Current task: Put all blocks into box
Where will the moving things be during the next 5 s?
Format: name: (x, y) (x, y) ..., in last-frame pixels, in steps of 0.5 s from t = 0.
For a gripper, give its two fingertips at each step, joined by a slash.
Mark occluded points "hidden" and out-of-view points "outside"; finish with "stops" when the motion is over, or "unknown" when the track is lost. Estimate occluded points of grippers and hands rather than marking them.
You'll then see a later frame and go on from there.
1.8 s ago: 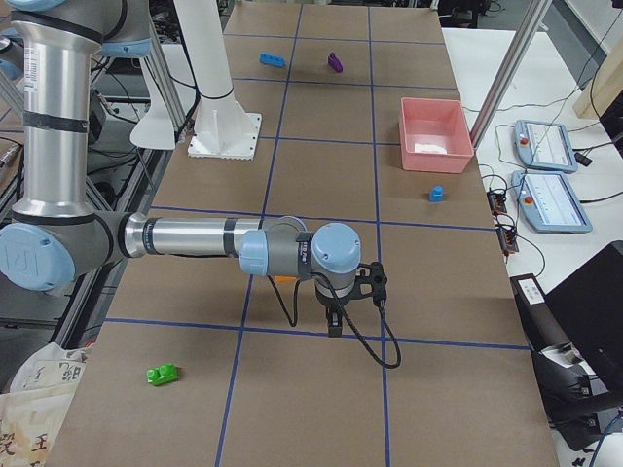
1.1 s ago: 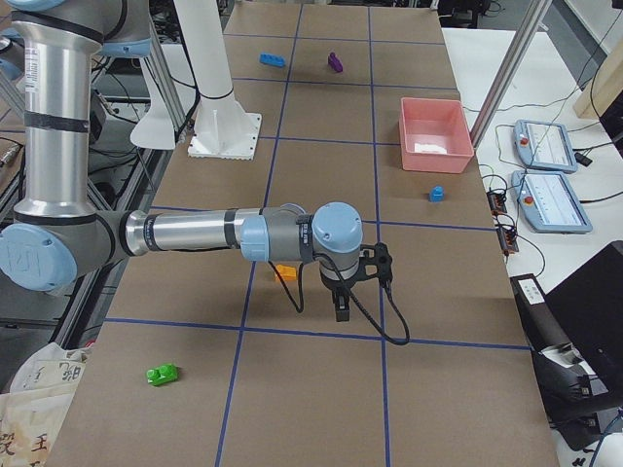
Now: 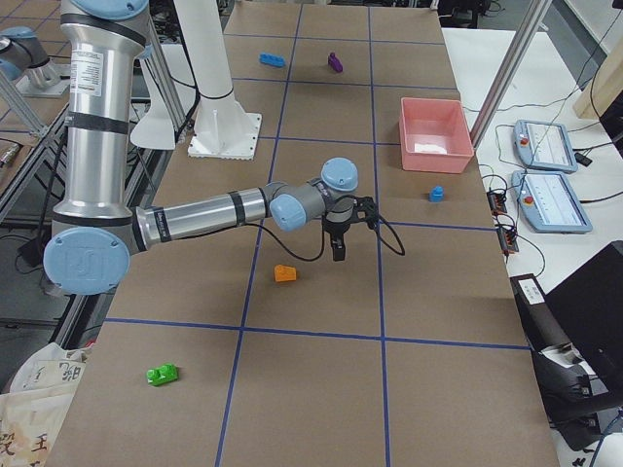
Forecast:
orange block: (285, 273) (285, 273) (285, 270) (285, 264) (285, 257) (328, 213) (361, 160) (383, 124) (400, 102) (414, 94) (427, 88)
robot's left gripper: outside outside/(356, 1) outside/(355, 1) outside/(355, 2) (355, 14)/(351, 21) (347, 37)/(339, 45) (345, 44)/(334, 52) (342, 53)/(330, 61) (340, 58)/(328, 66) (338, 62)/(329, 67) (336, 63)/(331, 66)
robot's right gripper: (331, 234)/(336, 260) (301, 248)/(306, 273) (288, 262)/(292, 286) (284, 268)/(286, 278) (290, 253)/(291, 262) (334, 213)/(333, 222) (369, 158)/(367, 166) (390, 121)/(386, 129) (404, 102)/(401, 109) (417, 90)/(414, 96) (432, 90)/(430, 97)

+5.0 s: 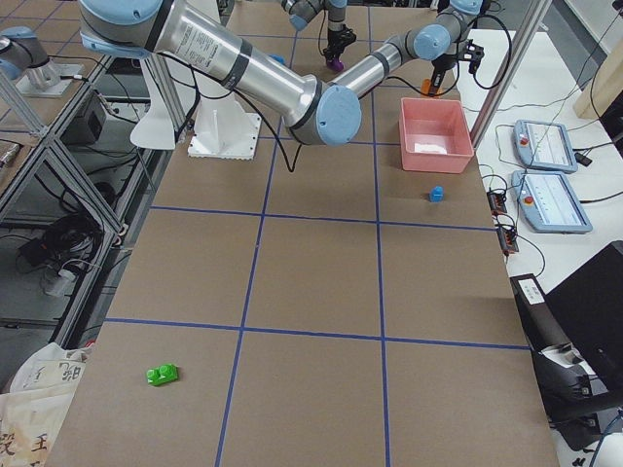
orange block: (427, 87) (428, 107) (427, 127) (420, 144) (420, 144) (420, 144) hidden hidden hidden hidden hidden
purple block: (335, 62) (335, 59) (339, 52) (354, 39) (381, 41) (403, 55) (419, 82) (430, 106) (426, 115) (422, 123) (418, 131)
robot's left gripper: (336, 64)/(331, 66) (334, 62)/(330, 65) (339, 55)/(334, 57) (352, 39)/(348, 42) (375, 38)/(373, 40) (411, 61)/(412, 63) (429, 87)/(431, 90) (430, 108)/(432, 112) (427, 115)/(429, 120) (428, 108)/(433, 118) (431, 95)/(436, 105)
robot's right gripper: (432, 89)/(430, 96) (435, 106)/(435, 113) (430, 122)/(430, 129) (433, 119)/(433, 133) (444, 119)/(447, 137) (452, 150)/(464, 166) (446, 182)/(459, 198) (439, 181)/(449, 198) (437, 178)/(446, 193) (435, 187)/(444, 200) (437, 193)/(440, 199)

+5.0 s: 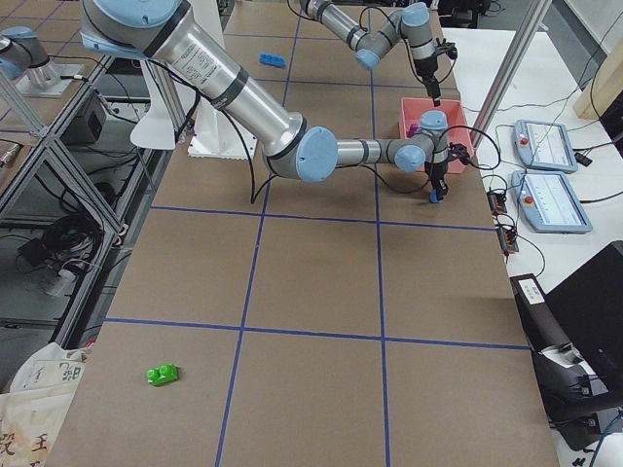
small blue block: (436, 196) (441, 172) (446, 148) hidden hidden hidden hidden hidden hidden hidden hidden
robot's left gripper: (431, 97)/(437, 106) (424, 67)/(428, 78) (394, 47)/(392, 58) (365, 32)/(360, 43) (345, 27)/(339, 38) (321, 37)/(316, 47) (301, 38)/(296, 46) (292, 45)/(287, 53) (284, 50)/(279, 59) (280, 53)/(273, 61) (277, 54)/(270, 62)
robot's right gripper: (437, 194)/(440, 200) (441, 180)/(444, 186) (447, 149)/(449, 156) (446, 130)/(448, 136) (439, 129)/(442, 140) (438, 117)/(442, 134) (426, 104)/(429, 121) (392, 139)/(397, 157) (367, 175)/(374, 194) (353, 193)/(359, 214) (344, 202)/(349, 224)

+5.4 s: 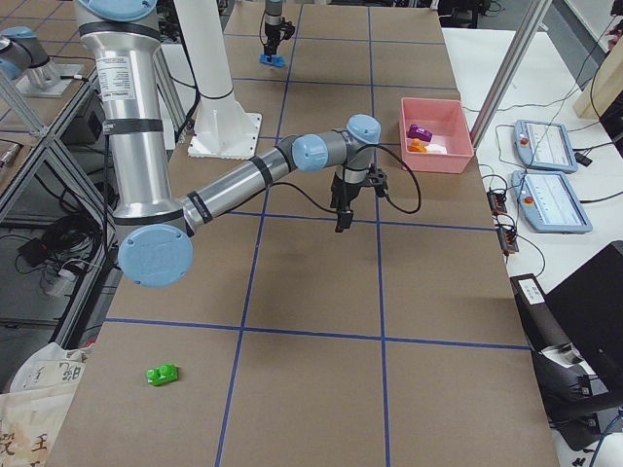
long blue block: (273, 60) (272, 57) (271, 53) (277, 58) (286, 66) (297, 73) (318, 79) (361, 88) (394, 93) (426, 98) (439, 100)
robot's left gripper: (274, 57)/(269, 63) (273, 59)/(269, 63) (271, 55)/(269, 57) (275, 55)/(273, 57) (283, 64)/(281, 66) (296, 74)/(295, 76) (318, 79)/(317, 82) (357, 87)/(358, 90) (403, 88)/(405, 91) (431, 99)/(433, 101) (439, 99)/(441, 102)
robot's right gripper: (333, 210)/(338, 232) (318, 220)/(325, 243) (310, 236)/(319, 261) (292, 264)/(303, 292) (265, 295)/(273, 324) (233, 307)/(237, 339) (215, 316)/(217, 349) (195, 333)/(197, 366) (180, 348)/(182, 381) (170, 356)/(172, 390) (168, 354)/(170, 388)

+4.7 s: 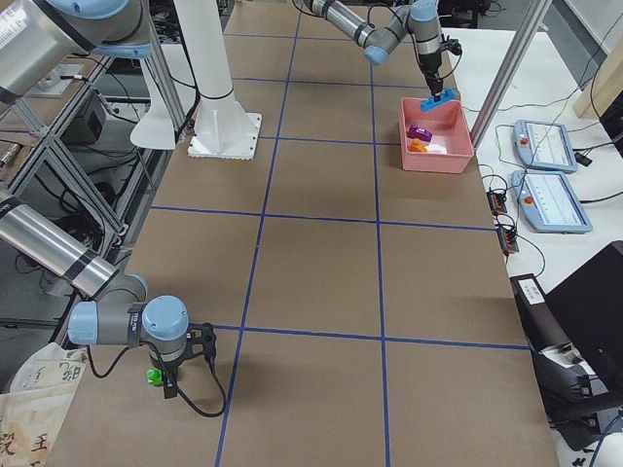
long blue block: (437, 100) (440, 100) (443, 100) (446, 103) (445, 117) (444, 132) (444, 142) stops
green block: (162, 375) (162, 375) (162, 375) (162, 375) (162, 375) (162, 375) (159, 373) (152, 367) (157, 360) (189, 348) (243, 346)
robot's left gripper: (434, 99)/(436, 102) (441, 100)/(443, 103) (442, 100)/(445, 103) (443, 100)/(445, 103) (442, 102)/(445, 105) (439, 100)/(445, 108) (439, 98)/(446, 108) (436, 102)/(443, 111) (432, 106)/(439, 116) stops
robot's right gripper: (169, 355)/(171, 390) (168, 354)/(170, 388) (175, 353)/(178, 387) (173, 353)/(175, 387) (169, 354)/(171, 387) (169, 364)/(170, 376) (170, 362)/(172, 374) (161, 356)/(163, 366) (165, 347)/(168, 358) (190, 334)/(193, 345) (244, 336)/(247, 346)

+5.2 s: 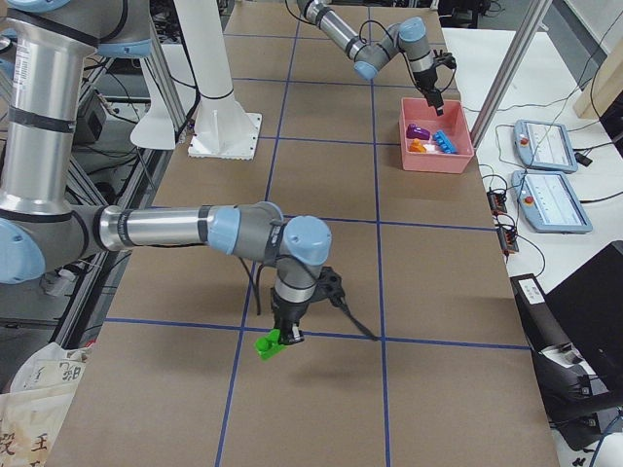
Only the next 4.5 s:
green block: (270, 344) (316, 277) (363, 210) (410, 143) (423, 128) (432, 121) (433, 120) (428, 129) (423, 138) hidden
robot's left gripper: (431, 107)/(439, 116) (436, 99)/(445, 107) (433, 62)/(442, 68) (407, 33)/(410, 42) (380, 16)/(378, 27) (368, 11)/(366, 23) (368, 5)/(367, 17) outside/(366, 11) outside/(362, 2) outside/(358, 0)
robot's right gripper: (283, 329)/(287, 340) (368, 279)/(374, 289) (414, 191)/(418, 198) (418, 132)/(422, 138) (443, 107)/(446, 112) (442, 110)/(445, 115) (437, 103)/(441, 111) (435, 79)/(443, 93) (424, 103)/(434, 120) (414, 170)/(422, 190)

